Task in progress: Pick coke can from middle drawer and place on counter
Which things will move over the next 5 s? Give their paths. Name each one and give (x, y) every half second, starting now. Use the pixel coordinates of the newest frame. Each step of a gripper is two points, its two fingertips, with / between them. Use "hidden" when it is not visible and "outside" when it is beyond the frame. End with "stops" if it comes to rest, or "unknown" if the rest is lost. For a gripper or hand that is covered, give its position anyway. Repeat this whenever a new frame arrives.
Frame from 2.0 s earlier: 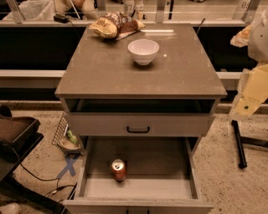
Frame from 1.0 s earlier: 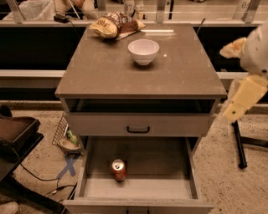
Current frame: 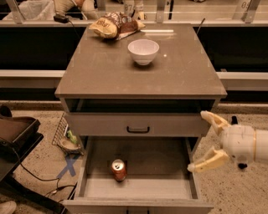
white robot gripper with yellow fingers: (201, 113)/(188, 168) (202, 117)/(188, 173) (194, 120)/(182, 174) (171, 133)/(159, 182) (155, 147)/(144, 194) (152, 147)/(142, 193) (145, 145)/(137, 190) (140, 144)/(134, 187) (134, 144)/(129, 186) (128, 146)/(122, 187) (119, 154)/(114, 187)

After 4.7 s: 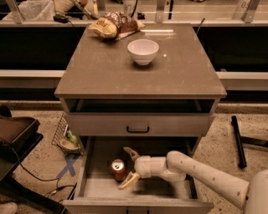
red coke can: (119, 170) (117, 171) (116, 173) (116, 174) (116, 175) (121, 174) (135, 171) (154, 163) (168, 142) (177, 123) (182, 115)
white robot gripper with yellow fingers: (124, 148)/(119, 188) (116, 157)/(112, 186) (113, 162)/(110, 184) (112, 164)/(110, 182) (112, 164)/(109, 183) (116, 163)/(114, 183) (129, 159)/(127, 179) (149, 149)/(144, 169) (164, 126)/(157, 146) (175, 107)/(165, 126) (181, 98)/(169, 117)

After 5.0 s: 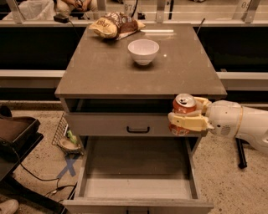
red coke can: (182, 115) (183, 97) (185, 79) (174, 66) (141, 65) (117, 55) (102, 55) (92, 60) (86, 68) stops
white robot gripper with yellow fingers: (181, 98)/(169, 117) (183, 81)/(171, 98) (185, 64)/(172, 79) (174, 52)/(161, 66) (139, 50)/(128, 66) (115, 40)/(104, 56) (98, 40)/(88, 56) (89, 45)/(79, 62) (83, 53)/(73, 70) (82, 53)/(73, 70) (84, 50)/(72, 77)

